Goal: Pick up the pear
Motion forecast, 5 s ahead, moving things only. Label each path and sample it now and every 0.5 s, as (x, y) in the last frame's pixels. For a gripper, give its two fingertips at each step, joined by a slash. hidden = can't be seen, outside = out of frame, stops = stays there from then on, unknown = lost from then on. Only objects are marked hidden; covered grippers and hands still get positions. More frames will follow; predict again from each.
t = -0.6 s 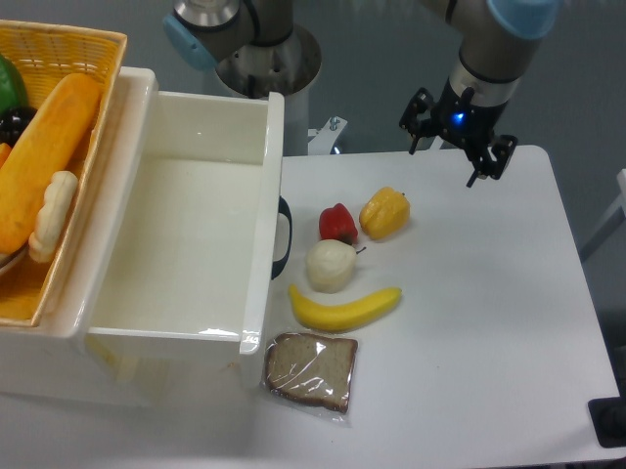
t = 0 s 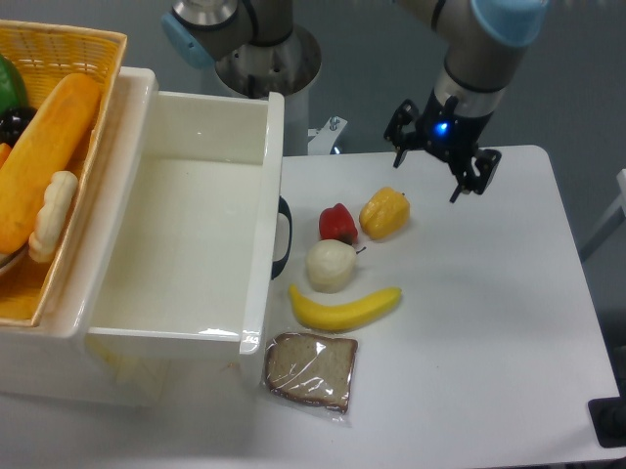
pale pear: (332, 266) (332, 266) (332, 266) (332, 266) (332, 266) (332, 266) (332, 266) (334, 266) (337, 267) (340, 268) (372, 254)
gripper: (452, 197)/(400, 165) (408, 235)/(363, 200) (379, 260)/(340, 223) (371, 266)/(343, 223) (360, 270)/(334, 227) (350, 272)/(326, 229) (348, 278)/(322, 237) (346, 279)/(321, 238) (340, 270)/(328, 252) (349, 272)/(338, 256) (386, 258)/(372, 241)

